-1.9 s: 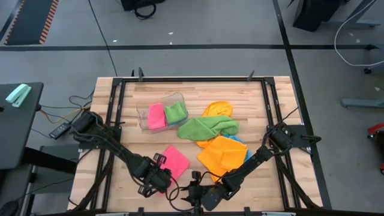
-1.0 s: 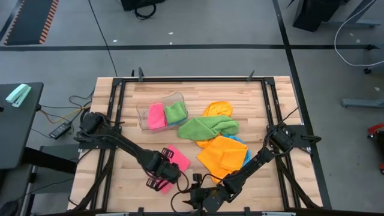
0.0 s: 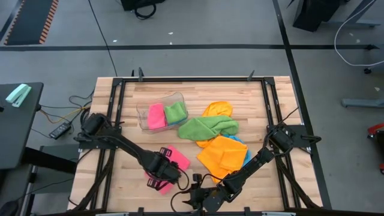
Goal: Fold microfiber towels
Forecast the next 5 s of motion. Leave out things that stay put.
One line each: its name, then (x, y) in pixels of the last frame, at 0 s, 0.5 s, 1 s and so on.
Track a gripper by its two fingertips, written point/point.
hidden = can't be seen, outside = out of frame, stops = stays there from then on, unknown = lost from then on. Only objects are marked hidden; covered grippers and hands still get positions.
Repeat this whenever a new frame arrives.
robot's left gripper: (164, 167)/(162, 172) (161, 167)/(160, 172) (160, 169)/(159, 178) (159, 173)/(157, 181) (157, 170)/(156, 174) (158, 164)/(157, 166) (157, 159)/(156, 167) (164, 156)/(162, 162) (165, 153)/(164, 156) (169, 152)/(168, 154) (172, 152)/(171, 154)
robot's right gripper: (182, 202)/(182, 194) (182, 202)/(182, 193) (182, 201)/(182, 193) (182, 201)/(182, 193) (182, 201)/(182, 193) (182, 202)/(182, 193) (185, 200)/(185, 192) (187, 191)/(186, 184) (193, 175)/(192, 169) (195, 169)/(193, 164) (199, 166)/(198, 162)

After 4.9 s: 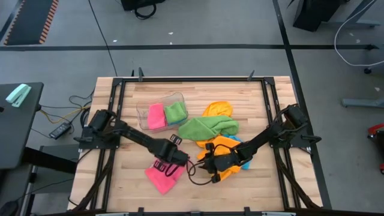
pink microfiber towel: (167, 169) (167, 169) (167, 169) (167, 169) (167, 169) (168, 164) (168, 156) (168, 153) (167, 156) (166, 159) (166, 160)
robot's left gripper: (172, 152)/(171, 154) (180, 153)/(178, 156) (182, 150)/(179, 157) (181, 151)/(178, 156) (176, 153)/(174, 158) (171, 154)/(170, 155) (174, 139)/(173, 139) (173, 135)/(173, 136) (169, 148)/(169, 148) (166, 157)/(165, 158) (163, 164)/(163, 164)

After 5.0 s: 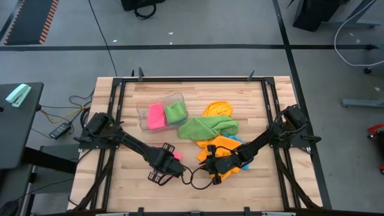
pink microfiber towel: (166, 160) (165, 160) (165, 160) (164, 160) (164, 160) (165, 157) (166, 155) (166, 161) (168, 149) (171, 136) (169, 126)
robot's left gripper: (163, 164)/(163, 164) (162, 166)/(160, 170) (163, 165)/(161, 171) (164, 165)/(162, 174) (164, 165)/(160, 173) (163, 161)/(162, 165) (165, 162)/(165, 162) (164, 163)/(164, 164) (167, 152)/(167, 152) (168, 138)/(167, 138) (167, 122)/(167, 123)
robot's right gripper: (200, 168)/(199, 164) (200, 168)/(199, 164) (199, 168)/(199, 164) (199, 169)/(199, 164) (199, 169)/(199, 165) (197, 170)/(197, 165) (198, 171)/(197, 167) (196, 169)/(196, 164) (199, 174)/(199, 170) (202, 173)/(201, 169) (196, 159)/(196, 155)

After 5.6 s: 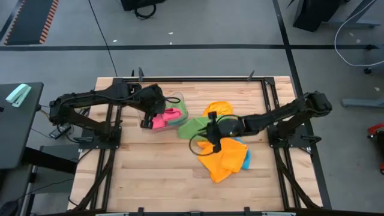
pink microfiber towel: (164, 116) (161, 112) (159, 107) (158, 107) (156, 108) (157, 107) (160, 107) (163, 106) (162, 108) (156, 111) (154, 113)
robot's left gripper: (161, 112)/(161, 112) (159, 109)/(159, 110) (157, 103)/(157, 103) (156, 100)/(155, 100) (153, 100)/(153, 100) (153, 100)/(153, 100) (154, 98)/(154, 98) (162, 104)/(162, 104) (161, 105)/(161, 105) (153, 108)/(153, 108) (152, 112)/(152, 112)
robot's right gripper: (199, 135)/(198, 131) (200, 122)/(199, 119) (205, 109)/(204, 106) stops

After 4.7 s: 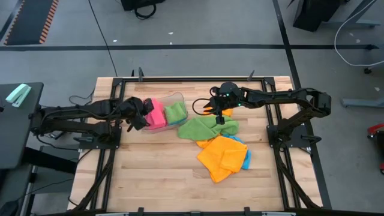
robot's left gripper: (152, 110)/(151, 110) (157, 112)/(157, 112) (152, 117)/(151, 118) (151, 119)/(148, 121) (154, 113)/(153, 115) (160, 117)/(161, 118) (182, 110)/(183, 110) (180, 113)/(180, 113) (170, 109)/(170, 110) (160, 104)/(160, 105) (157, 98)/(157, 99)

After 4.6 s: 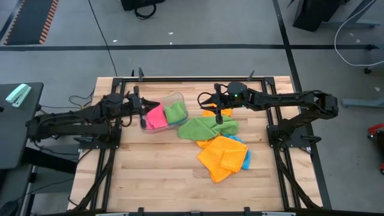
orange microfiber towel: (222, 158) (222, 158) (222, 158) (222, 158) (222, 158) (222, 158) (222, 158) (221, 158) (216, 157) (210, 156) (206, 153)
robot's left gripper: (160, 103)/(161, 104) (155, 98)/(155, 98) (146, 99)/(146, 100) (147, 107)/(147, 108) (147, 109)/(147, 110) (145, 107)/(146, 107) (146, 106)/(146, 106) (143, 102)/(143, 103) (144, 105)/(145, 107) (147, 113)/(147, 114) (147, 115)/(147, 115)
robot's right gripper: (200, 108)/(200, 104) (203, 109)/(202, 106) (209, 107)/(209, 103) (210, 132)/(209, 129) (215, 149)/(215, 144) (222, 156)/(223, 150) (230, 157)/(230, 151) (232, 155)/(232, 154) (222, 152)/(222, 152) (207, 149)/(207, 149) (204, 142)/(204, 141)

